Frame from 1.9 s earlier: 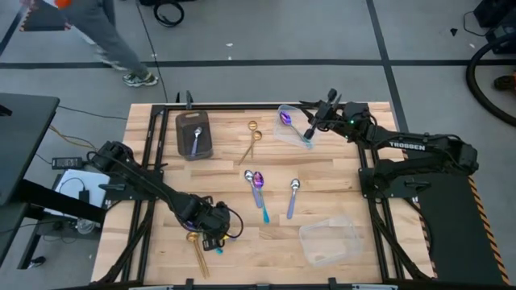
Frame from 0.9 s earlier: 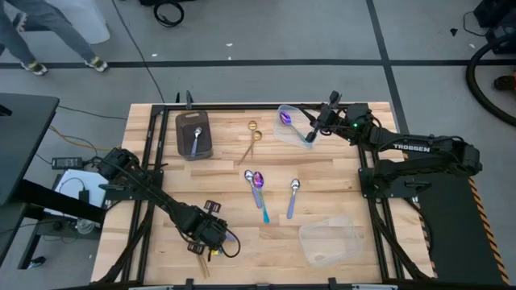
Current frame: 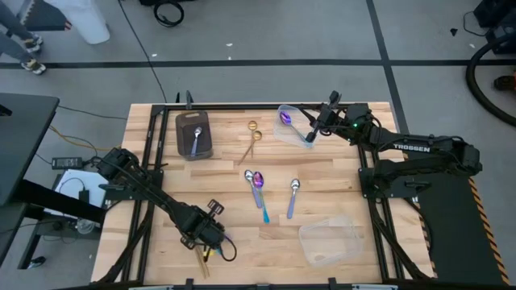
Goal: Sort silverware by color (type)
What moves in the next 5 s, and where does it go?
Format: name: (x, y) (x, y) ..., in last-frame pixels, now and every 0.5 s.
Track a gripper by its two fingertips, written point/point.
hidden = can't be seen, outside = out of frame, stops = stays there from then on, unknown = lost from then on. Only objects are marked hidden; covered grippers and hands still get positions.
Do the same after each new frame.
robot's left gripper: (209, 225)/(208, 226) (209, 219)/(208, 219) (208, 217)/(207, 219) (213, 225)/(210, 229) (213, 225)/(211, 229) (211, 227)/(209, 231) (212, 226)/(210, 230) (211, 226)/(209, 229) (209, 226)/(208, 227) (209, 220)/(207, 221) (211, 213)/(204, 218)

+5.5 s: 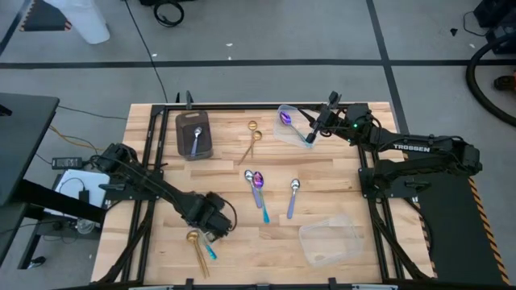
silver spoon with lavender handle: hidden (210, 222) (208, 222) (208, 222) (208, 219) (208, 216) (209, 204) (205, 169) (198, 142) (194, 138) (199, 140)
robot's left gripper: (203, 216)/(208, 223) (205, 223)/(213, 225) (203, 221)/(211, 222) (205, 218)/(212, 220) (208, 212)/(213, 216) (211, 208)/(213, 209) (214, 201)/(216, 202) (208, 160)/(210, 161) (199, 135)/(200, 136) (193, 133)/(195, 134) (192, 131)/(197, 133)

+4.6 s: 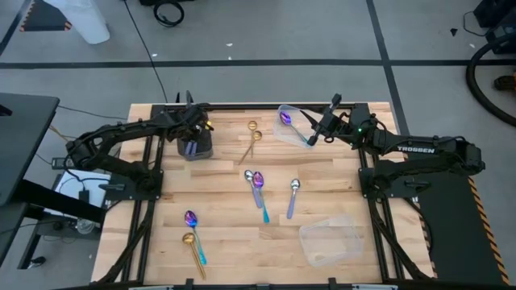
iridescent purple and teal spoon: (196, 237) (196, 237) (196, 237) (196, 237) (196, 237) (196, 237) (196, 237) (196, 237) (196, 237) (196, 237) (202, 227)
robot's left gripper: (193, 134)/(195, 135) (193, 129)/(200, 132) (217, 134)/(222, 140) (222, 198)/(225, 203) (206, 224)/(212, 227) (201, 249)/(208, 250) (188, 261)/(195, 262) (187, 249)/(194, 249) (189, 251)/(195, 251) (189, 250)/(196, 250) (193, 237)/(196, 237)
robot's right gripper: (300, 110)/(302, 106) (300, 110)/(302, 106) (300, 110)/(302, 106) (300, 110)/(302, 106) (302, 105)/(304, 102) (298, 114)/(300, 110) (297, 117)/(299, 113) (297, 117)/(298, 113) stops

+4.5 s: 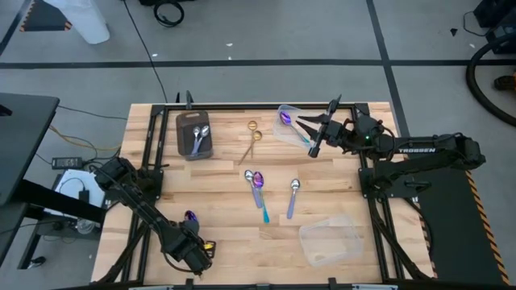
iridescent purple and teal spoon: (196, 237) (202, 227) (208, 217) stops
gold spoon: hidden hidden hidden hidden hidden (245, 184) (268, 182) (272, 181) (277, 184) (279, 184) (285, 197)
robot's left gripper: (189, 250)/(196, 250) (193, 237)/(196, 237) (197, 221)/(199, 222) (200, 217)/(201, 217) (211, 204)/(212, 204) (250, 184)/(251, 185) (270, 180)/(270, 182) (275, 179)/(275, 180) (281, 181)/(281, 183) (282, 182)/(282, 184) (277, 177)/(279, 187)
robot's right gripper: (296, 121)/(297, 117) (296, 121)/(297, 117) (296, 121)/(297, 117) (296, 120)/(298, 116) (305, 116)/(307, 112) (299, 134)/(300, 130) (294, 172)/(294, 167) (282, 186)/(282, 175) (274, 189)/(274, 177) (274, 187)/(274, 184) (282, 189)/(282, 188)

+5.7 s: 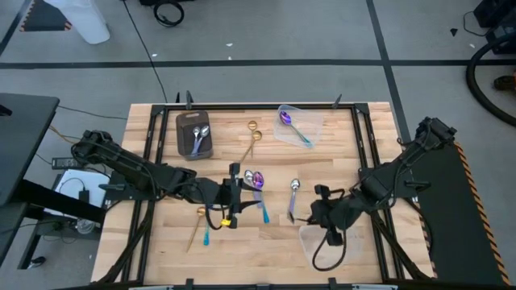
gold spoon: (297, 218) (319, 225) (327, 234) (324, 238) stops
robot's left gripper: (261, 190)/(261, 200) (261, 186)/(261, 195) (261, 180)/(261, 190) (260, 180)/(261, 190) (260, 180)/(261, 190) (258, 181)/(259, 190) (258, 165)/(262, 173) (256, 150)/(261, 155) (249, 150)/(254, 154) stops
robot's right gripper: (308, 224)/(308, 222) (336, 233)/(337, 231) (341, 241)/(340, 239) (333, 241)/(333, 240) (330, 240)/(330, 238) (329, 232)/(329, 226) (314, 210)/(314, 204) (313, 207)/(313, 201) (311, 210)/(310, 203) stops

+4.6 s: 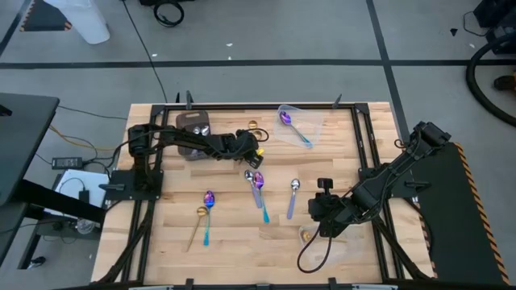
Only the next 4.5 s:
gold spoon: (252, 139) (252, 139) (252, 138) (252, 138) (253, 138) (259, 138) (269, 138) (279, 138) (288, 142) (297, 147)
robot's left gripper: (249, 149)/(254, 152) (249, 148)/(254, 152) (250, 149)/(253, 151) (250, 149)/(254, 152) (251, 150)/(255, 153) (252, 151)/(254, 152) (253, 151)/(253, 152) (261, 146)/(262, 147) (281, 151)/(281, 152) (289, 152)/(289, 152)
robot's right gripper: (309, 210)/(309, 204) (309, 211)/(309, 204) (309, 211)/(309, 204) (309, 211)/(309, 205) (308, 212)/(307, 206) (307, 212)/(307, 206) (308, 211)/(308, 205) (301, 195)/(303, 189) (304, 171)/(309, 163) (305, 161)/(311, 151)

